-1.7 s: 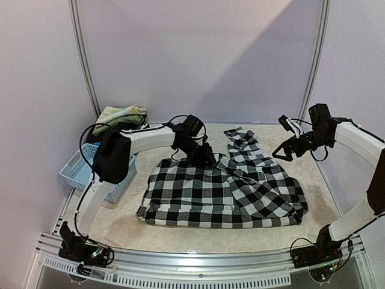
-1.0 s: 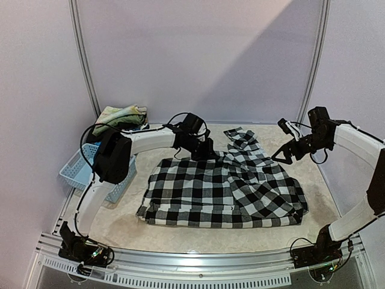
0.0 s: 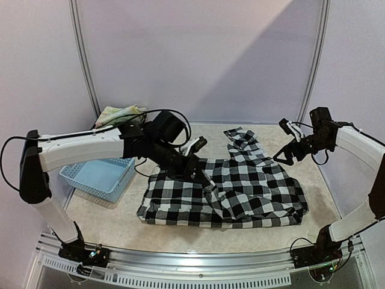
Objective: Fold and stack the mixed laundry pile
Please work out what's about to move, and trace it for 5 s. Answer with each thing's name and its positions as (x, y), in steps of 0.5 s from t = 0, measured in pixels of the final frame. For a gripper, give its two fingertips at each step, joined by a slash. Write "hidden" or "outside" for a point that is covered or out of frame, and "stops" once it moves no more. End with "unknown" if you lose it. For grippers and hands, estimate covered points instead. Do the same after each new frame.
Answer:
robot's left gripper: (206, 182)/(206, 182) (176, 201)/(180, 202) (172, 154)/(181, 156) (158, 147)/(167, 148) (152, 151)/(160, 149) (150, 157)/(158, 155) (152, 157)/(160, 155) (164, 158)/(170, 157) (166, 160)/(167, 159) (166, 159)/(166, 159) (163, 149)/(163, 149)
robot's right gripper: (274, 159)/(285, 150) (273, 160)/(283, 151) (267, 126)/(280, 120) (265, 148)/(275, 145) (274, 159)/(282, 158) (274, 161)/(275, 161) (275, 158)/(277, 158) (273, 158)/(277, 159) (273, 162)/(276, 163) (273, 161)/(274, 161) (275, 155)/(275, 155)

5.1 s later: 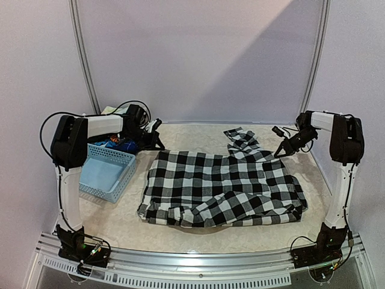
black and white checked shirt: (222, 185) (222, 186) (221, 186) (221, 187) (221, 186) (221, 185) (221, 187) (221, 189) (222, 192) stops
robot's left gripper: (163, 149)/(163, 149) (161, 150)/(161, 150) (161, 151)/(161, 151) (163, 151)/(163, 151) (164, 150)/(164, 150) (164, 148)/(164, 148) (161, 153)/(161, 153) (159, 158)/(159, 158) (156, 163)/(156, 163) (156, 170)/(156, 170) (150, 175)/(151, 175)
robot's right gripper: (275, 157)/(275, 157) (278, 157)/(278, 157) (278, 158)/(279, 157) (271, 157)/(275, 158) (271, 155)/(271, 156) (270, 153)/(271, 153) (273, 155)/(273, 155) (275, 161)/(276, 161) (277, 168)/(277, 168) (277, 179)/(277, 179) (281, 181)/(283, 179)

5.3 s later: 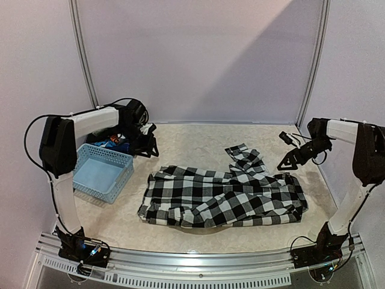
black and white checked shirt: (223, 194) (223, 194) (220, 195) (219, 195) (219, 195) (219, 194) (222, 190) (222, 189) (221, 198) (221, 207) (222, 209)
robot's left gripper: (151, 157)/(158, 156) (157, 176)/(164, 173) (158, 178)/(158, 178) (149, 166)/(156, 167) (150, 155)/(157, 156) (157, 148)/(164, 149) (175, 139)/(182, 138) (176, 141)/(183, 141) (174, 148)/(180, 148) (169, 159)/(175, 160) (165, 178)/(170, 179)
robot's right gripper: (279, 168)/(285, 164) (273, 157)/(281, 157) (276, 180)/(281, 177) (265, 140)/(273, 136) (242, 149)/(248, 150) (241, 151)/(241, 151) (247, 114)/(247, 114) (253, 119)/(253, 119) (255, 172)/(251, 168) (264, 155)/(265, 151) (272, 175)/(275, 173)

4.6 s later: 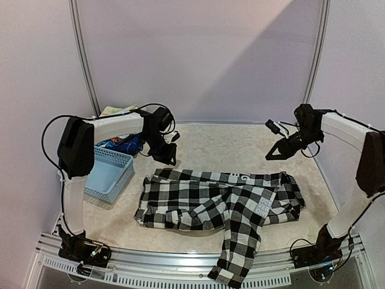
black and white checked shirt: (221, 208) (222, 209) (226, 205) (229, 203) (232, 199) (231, 195) (231, 193) (231, 193) (231, 193) (231, 192) (231, 186)
robot's left gripper: (170, 164)/(175, 165) (163, 181)/(168, 182) (156, 173)/(161, 175) (165, 172)/(171, 173) (171, 168)/(177, 169) (169, 146)/(177, 148) (224, 221)/(221, 233) (228, 250)/(224, 260) (231, 254)/(226, 265) (231, 253)/(230, 255) (262, 190)/(262, 190)
robot's right gripper: (266, 158)/(269, 156) (273, 178)/(277, 177) (273, 173)/(277, 171) (274, 171)/(280, 170) (276, 169)/(283, 168) (280, 147)/(293, 144) (293, 136)/(309, 130) (294, 143)/(309, 136) (294, 144)/(309, 136) (294, 145)/(309, 137) (297, 141)/(314, 133)

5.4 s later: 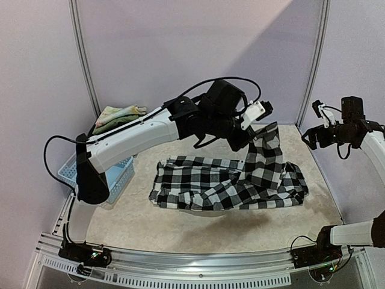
robot's left gripper: (253, 135)/(253, 135) (253, 117)/(253, 117) (250, 105)/(250, 105) (248, 111)/(248, 112) (245, 139)/(245, 139) (239, 123)/(239, 123) (222, 114)/(222, 114) (213, 113)/(213, 113) (204, 139)/(205, 139) (190, 133)/(190, 133) (204, 116)/(204, 116)
robot's right gripper: (302, 138)/(320, 131) (293, 155)/(305, 149) (288, 160)/(297, 154) (284, 164)/(292, 160) (282, 163)/(291, 159) (280, 160)/(289, 156) (280, 170)/(283, 164) (279, 170)/(281, 167) (280, 171)/(281, 171) (281, 177)/(281, 177) (281, 176)/(281, 176)

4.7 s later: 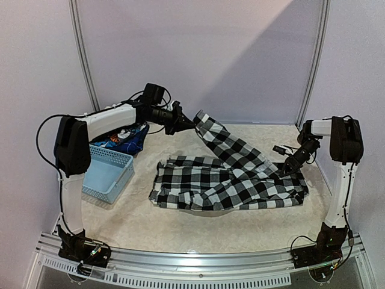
robot's left gripper: (194, 126)/(194, 126) (209, 115)/(209, 115) (204, 115)/(204, 115) (192, 127)/(192, 127) (188, 146)/(188, 146) (188, 155)/(188, 155) (188, 142)/(188, 142) (185, 153)/(185, 153) (180, 164)/(181, 163) (175, 155)/(178, 152) (187, 140)/(190, 138)
robot's right gripper: (281, 176)/(281, 176) (281, 175)/(281, 175) (280, 176)/(280, 176) (280, 176)/(280, 176) (280, 175)/(280, 175) (280, 176)/(280, 176) (280, 176)/(280, 176) (279, 176)/(280, 176) (279, 175)/(280, 175) (279, 169)/(282, 168) (280, 151)/(285, 148)

